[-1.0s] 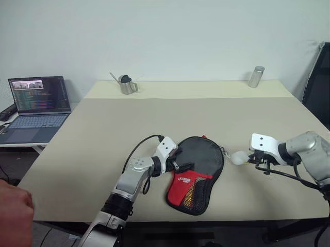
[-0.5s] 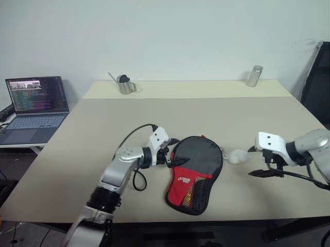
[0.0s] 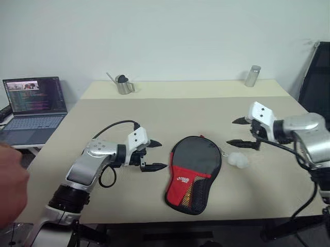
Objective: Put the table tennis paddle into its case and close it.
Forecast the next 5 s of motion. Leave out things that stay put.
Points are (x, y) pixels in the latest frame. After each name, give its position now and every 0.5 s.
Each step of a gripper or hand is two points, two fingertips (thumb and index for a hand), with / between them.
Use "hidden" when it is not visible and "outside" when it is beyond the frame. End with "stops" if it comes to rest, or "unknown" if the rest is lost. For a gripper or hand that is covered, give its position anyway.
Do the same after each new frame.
black and red paddle case: (195, 174) (194, 174) (194, 174) (197, 174) (194, 174) (194, 174) (191, 174) (186, 175) (187, 176) (193, 176) (192, 176)
white fluffy zipper charm: (238, 160) (239, 160) (237, 160) (236, 160) (234, 158) (233, 158) (230, 156) (221, 151) (223, 151) (229, 153) (228, 153)
left gripper: (162, 145)/(168, 166) (164, 151)/(169, 171) (169, 156)/(175, 174) (177, 160)/(183, 177) (153, 150)/(156, 172) (156, 143)/(160, 165) (156, 142)/(161, 163) (157, 141)/(161, 163) (163, 140)/(168, 161) (190, 135)/(197, 156) (190, 149)/(201, 167)
right gripper: (232, 122)/(226, 142) (221, 128)/(214, 141) (211, 131)/(204, 138) (202, 134)/(197, 137) (215, 120)/(203, 130) (208, 138)/(200, 143) (204, 138)/(199, 143) (193, 138)/(191, 144) (196, 134)/(193, 141) (214, 110)/(206, 127) (236, 131)/(226, 145)
human hand on the left: (27, 175)/(21, 155) (31, 165)/(28, 148) (27, 157)/(26, 144) (21, 151)/(21, 142) (36, 154)/(25, 138) (44, 165)/(35, 151) (15, 159)/(11, 148) (18, 148)/(17, 138) (9, 151)/(8, 140) outside (11, 179)/(9, 167)

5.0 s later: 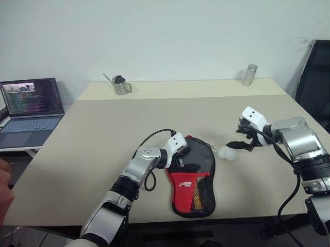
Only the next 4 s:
black and red paddle case: (192, 176) (192, 176) (193, 177) (195, 177) stops
white fluffy zipper charm: (228, 153) (228, 153) (230, 155) (238, 181) (244, 210) hidden hidden (237, 219) (238, 200)
left gripper: (190, 149)/(201, 167) (194, 149)/(203, 168) (195, 150)/(205, 169) (198, 152)/(207, 170) (200, 153)/(208, 171) (201, 152)/(209, 170) (201, 152)/(209, 170) (199, 151)/(208, 169) (195, 149)/(204, 166)
right gripper: (236, 131)/(226, 145) (224, 145)/(216, 160) (226, 151)/(223, 157) (236, 178)/(234, 184) (243, 206)/(243, 214) (241, 246)/(245, 246) (242, 246)/(245, 246) (235, 213)/(239, 221) (230, 191)/(241, 206)
human hand on the left: (11, 179)/(9, 167) (27, 191)/(26, 177) outside outside outside outside outside outside outside

